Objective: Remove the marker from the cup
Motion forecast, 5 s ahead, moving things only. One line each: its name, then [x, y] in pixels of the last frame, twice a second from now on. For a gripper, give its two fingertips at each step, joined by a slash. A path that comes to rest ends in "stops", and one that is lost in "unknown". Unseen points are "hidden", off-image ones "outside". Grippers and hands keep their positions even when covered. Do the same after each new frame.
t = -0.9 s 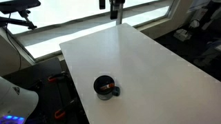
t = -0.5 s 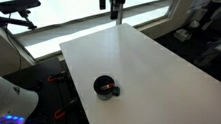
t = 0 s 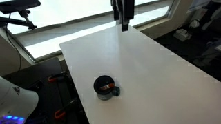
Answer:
orange marker: [107, 87] [107, 87] [107, 87] [107, 87] [107, 87] [107, 87] [107, 87] [107, 87] [108, 87] [109, 87] [111, 81]
gripper: [126, 30]/[118, 20] [135, 45]/[130, 34] [135, 45]/[130, 35] [129, 55]/[125, 45] [120, 69]/[117, 57] [111, 83]/[109, 69] [110, 87]/[109, 73] [111, 89]/[110, 79] [111, 87]/[110, 84] [112, 86]/[111, 83] [115, 79]/[114, 77]

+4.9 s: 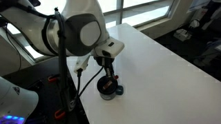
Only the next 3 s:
orange marker: [110, 83] [118, 68] [114, 46] [114, 42] [108, 53] [101, 59] [95, 63]
dark blue mug: [109, 88] [113, 83] [114, 81] stops
gripper: [114, 80]/[114, 78] [122, 65]/[121, 63] [117, 40]/[116, 38] [120, 40]/[118, 38] [112, 51]/[110, 50] [101, 55]/[99, 54] [99, 61]/[97, 60]

